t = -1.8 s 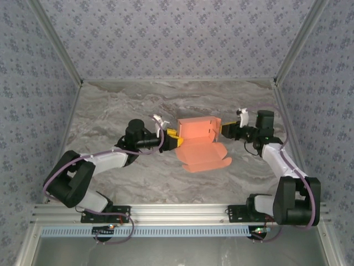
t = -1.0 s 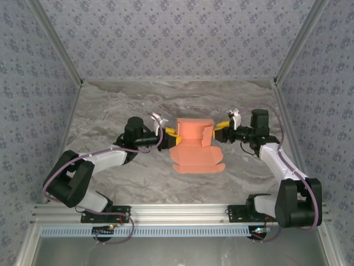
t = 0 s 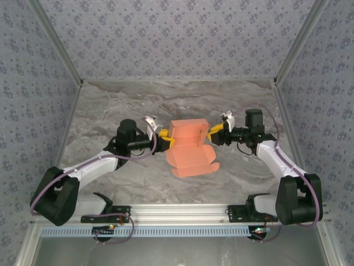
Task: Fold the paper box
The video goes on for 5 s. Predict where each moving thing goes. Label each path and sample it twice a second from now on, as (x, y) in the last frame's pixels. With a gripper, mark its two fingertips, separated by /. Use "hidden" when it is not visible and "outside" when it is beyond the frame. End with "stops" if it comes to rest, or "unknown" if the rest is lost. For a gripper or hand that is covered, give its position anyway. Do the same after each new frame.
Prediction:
orange paper box: (191, 147) (190, 146) (192, 139) (196, 139) (197, 139) (199, 138) (199, 140) stops
robot's left gripper: (171, 135)/(174, 140) (170, 135)/(173, 140) (171, 132)/(174, 136) (175, 134)/(178, 137) (177, 135)/(181, 139) (178, 134)/(182, 138) (178, 135)/(182, 139) (176, 135)/(180, 139) stops
robot's right gripper: (207, 135)/(211, 130) (199, 137)/(202, 133) (196, 128)/(200, 125) (197, 124)/(201, 123) (201, 122)/(205, 121) (203, 121)/(208, 121) (202, 123)/(209, 121) (202, 130)/(208, 125) (201, 129)/(207, 125) (201, 126)/(204, 125) (202, 125)/(209, 122)

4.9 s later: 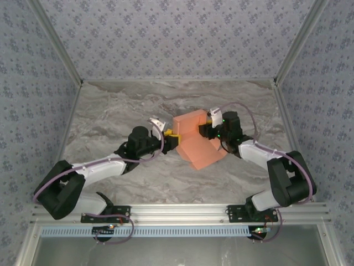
orange paper box: (197, 139) (193, 146) (188, 153) (185, 157) (186, 154) (186, 154) (184, 155) (182, 158) (181, 159) (183, 159) (180, 147)
robot's left gripper: (175, 133)/(180, 136) (171, 127)/(174, 131) (175, 136)/(174, 142) (174, 137)/(174, 144) (174, 135)/(174, 142) (174, 135)/(174, 142) (175, 135)/(175, 142) (171, 138)/(171, 144) (171, 139)/(171, 145) (171, 139)/(172, 146) (168, 131)/(170, 136)
robot's right gripper: (199, 125)/(205, 123) (207, 132)/(212, 124) (208, 144)/(210, 131) (202, 154)/(202, 141) (201, 149)/(202, 141) (200, 147)/(201, 140) (198, 150)/(201, 139) (201, 155)/(202, 143) (201, 153)/(202, 145) (201, 152)/(202, 145) (201, 148)/(206, 135)

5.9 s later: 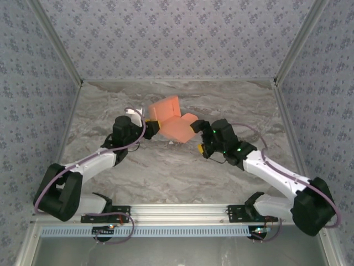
orange paper box: (171, 120) (181, 127) (190, 134) (199, 142) (195, 141) (192, 139) (193, 139) (192, 138) (190, 137) (190, 137) (188, 132)
robot's left gripper: (154, 121)/(159, 122) (151, 123)/(159, 123) (140, 126)/(155, 124) (138, 136)/(154, 134) (146, 136)/(162, 139) (165, 124)/(177, 132) (171, 124)/(179, 130) (177, 126)/(179, 128) (175, 127)/(176, 127) (174, 131)/(175, 131) (173, 120)/(176, 120)
robot's right gripper: (192, 127)/(198, 145) (189, 125)/(189, 125) (197, 114)/(197, 114) (200, 128)/(200, 128) (191, 127)/(195, 119) (203, 142)/(216, 137) (210, 133)/(219, 130) (206, 129)/(210, 128) (202, 130)/(205, 130) (201, 132)/(204, 131) (202, 127)/(205, 126)

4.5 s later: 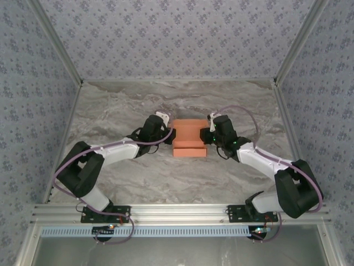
orange paper box: (190, 137) (188, 132) (186, 133) (187, 134) (188, 131) (190, 128) (188, 124) (184, 122) (184, 122) (182, 123) (180, 126)
robot's left gripper: (174, 131)/(175, 131) (173, 120)/(176, 120) (173, 120)/(174, 120) (173, 122)/(173, 122) (175, 119)/(175, 119) (177, 126)/(177, 126) (169, 117)/(169, 117) (160, 109)/(175, 117) (137, 100)/(150, 88) (159, 115)/(165, 100) (164, 117)/(167, 105)
robot's right gripper: (201, 132)/(204, 132) (202, 126)/(205, 126) (201, 129)/(203, 129) (202, 129)/(204, 129) (202, 128)/(205, 128) (201, 135)/(210, 136) (209, 128)/(221, 130) (216, 114)/(223, 122) (210, 103)/(214, 116) (197, 101)/(201, 114) (191, 105)/(195, 117)

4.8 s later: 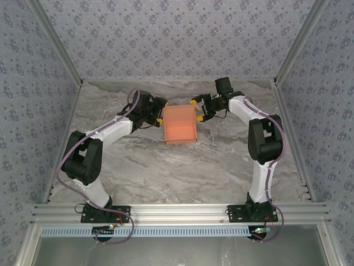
orange paper box: (180, 124) (180, 130) (181, 134) (181, 134) (181, 135) (182, 135) stops
robot's left gripper: (163, 118)/(167, 104) (165, 122)/(168, 111) (162, 132)/(167, 122) (155, 134)/(164, 128) (152, 143)/(162, 139) (149, 142)/(160, 138) (154, 139)/(166, 136) (153, 141)/(165, 138) (157, 141)/(165, 138) (156, 140)/(163, 137) (158, 137)/(166, 133)
robot's right gripper: (191, 105)/(196, 116) (191, 112)/(196, 122) (193, 122)/(199, 132) (200, 126)/(210, 134) (200, 133)/(212, 136) (193, 129)/(206, 130) (193, 135)/(206, 136) (199, 128)/(211, 130) (197, 129)/(205, 135) (192, 132)/(198, 138) (190, 132)/(196, 138)

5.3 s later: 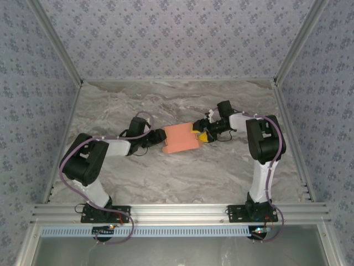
orange paper box: (181, 138) (177, 138) (173, 138) (171, 140) (169, 139) (167, 139) (166, 140) (167, 139) (162, 136) (150, 129) (143, 125)
robot's left gripper: (159, 139)/(165, 136) (156, 139)/(162, 136) (156, 137)/(158, 135) (155, 137)/(156, 135) (153, 136)/(154, 134) (151, 134)/(152, 133) (148, 135)/(152, 131) (151, 133)/(157, 132) (150, 134)/(151, 134) (145, 140)/(146, 139) (145, 140)/(146, 139)
robot's right gripper: (191, 131)/(197, 138) (186, 131)/(193, 139) (185, 131)/(192, 138) (181, 131)/(188, 138) (181, 132)/(188, 140) (178, 133)/(185, 142) (184, 129)/(191, 138) (188, 129)/(196, 138) (188, 129)/(196, 138) (177, 129)/(185, 137) (168, 116)/(178, 122)

